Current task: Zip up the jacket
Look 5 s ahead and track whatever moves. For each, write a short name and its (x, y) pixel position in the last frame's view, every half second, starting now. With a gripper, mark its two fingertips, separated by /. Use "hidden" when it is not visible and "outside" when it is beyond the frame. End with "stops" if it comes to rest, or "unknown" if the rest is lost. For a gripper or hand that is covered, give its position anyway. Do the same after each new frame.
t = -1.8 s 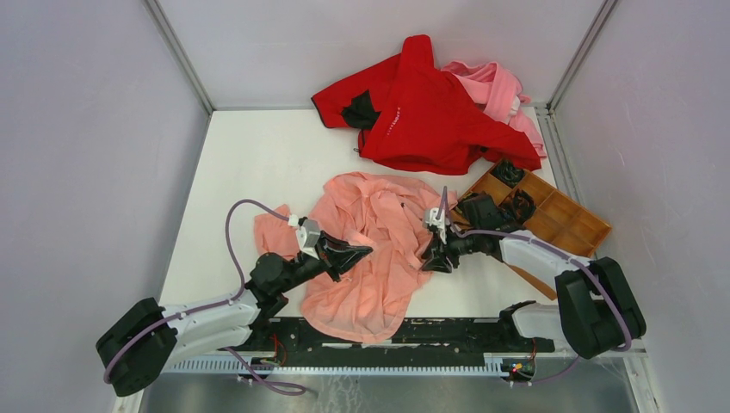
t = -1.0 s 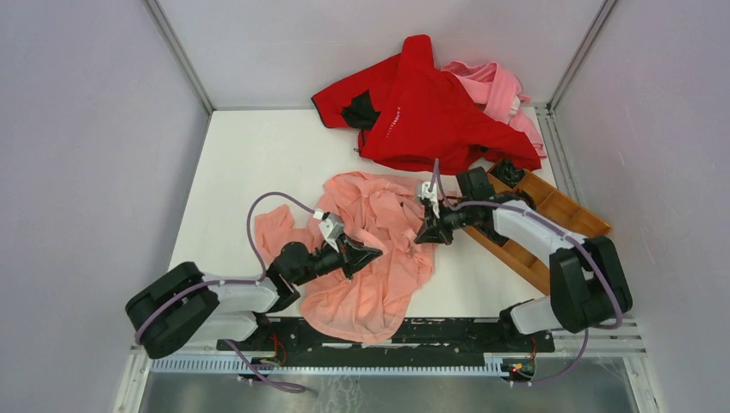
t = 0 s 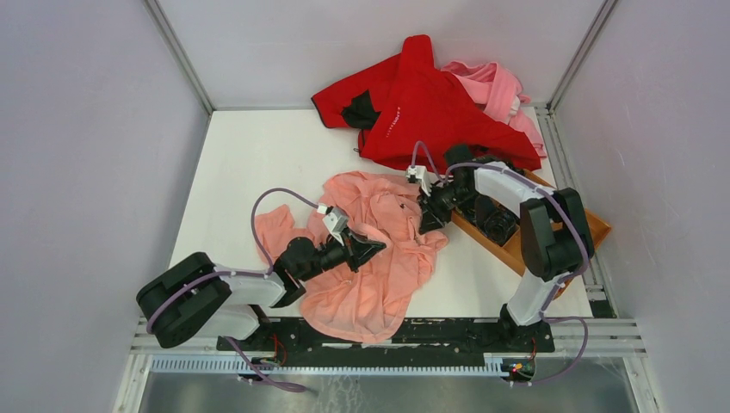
robot's right gripper: (420, 232)/(420, 227) (422, 237)/(423, 229) (425, 251)/(428, 238) (423, 253)/(430, 240) (418, 246)/(425, 236) (420, 243)/(425, 237) (420, 243)/(424, 239) (419, 241)/(422, 237) (419, 239)/(421, 237) (419, 236)/(419, 236) (420, 225)/(420, 225)

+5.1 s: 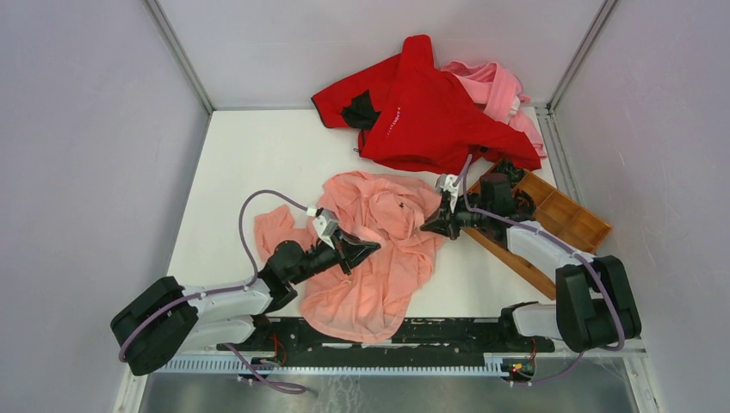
robot's left gripper: (380, 244)/(380, 244) (392, 252)/(392, 252) (406, 255)/(406, 255) (408, 248)/(408, 248) stops
robot's right gripper: (421, 226)/(421, 226) (429, 251)/(429, 251) (426, 248)/(426, 248) (424, 246)/(424, 246) stops

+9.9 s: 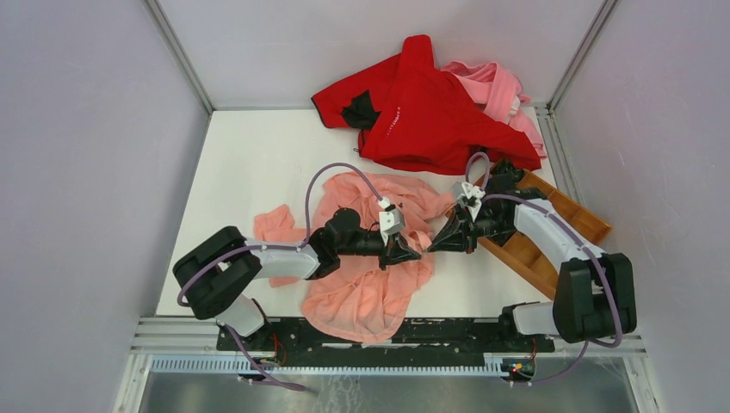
robot's right gripper: (427, 247)/(427, 247) (425, 249)/(425, 249) (425, 248)/(425, 248) (425, 248)/(425, 248) (425, 247)/(425, 247) (427, 252)/(427, 252) (425, 255)/(425, 255) (420, 254)/(420, 254) (424, 254)/(424, 253) (429, 255)/(431, 248) (440, 255)/(439, 238)

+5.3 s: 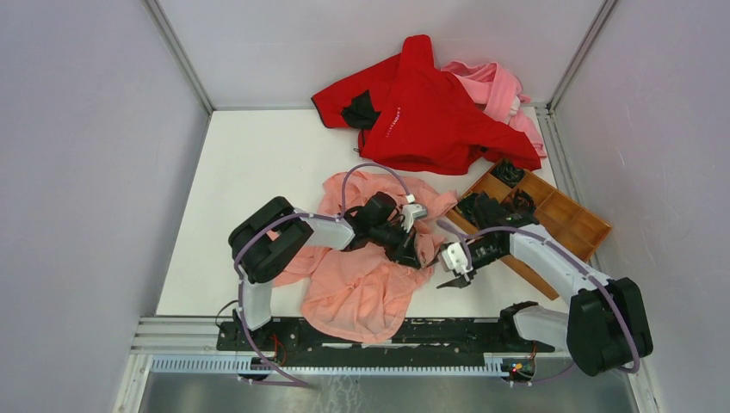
robot's right gripper: (436, 286)/(427, 267) (424, 285)/(416, 268) (422, 279)/(417, 269) (423, 275)/(423, 275) (426, 254)/(426, 254) (430, 241)/(430, 241) (432, 233)/(432, 233) (427, 242)/(427, 242) (434, 249)/(434, 237) (432, 249)/(433, 239) (427, 263)/(430, 254)

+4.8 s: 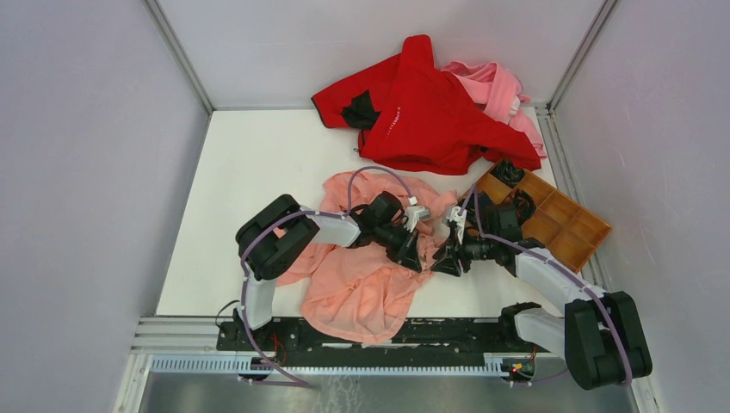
robot's right gripper: (430, 267)/(432, 257) (424, 259)/(427, 250) (422, 261)/(425, 254) (421, 258)/(421, 258) (423, 255)/(423, 255) (424, 255)/(424, 255) (426, 252)/(426, 252) (424, 249)/(424, 249) (426, 236)/(426, 236) (436, 251)/(436, 242) (435, 268)/(430, 246)

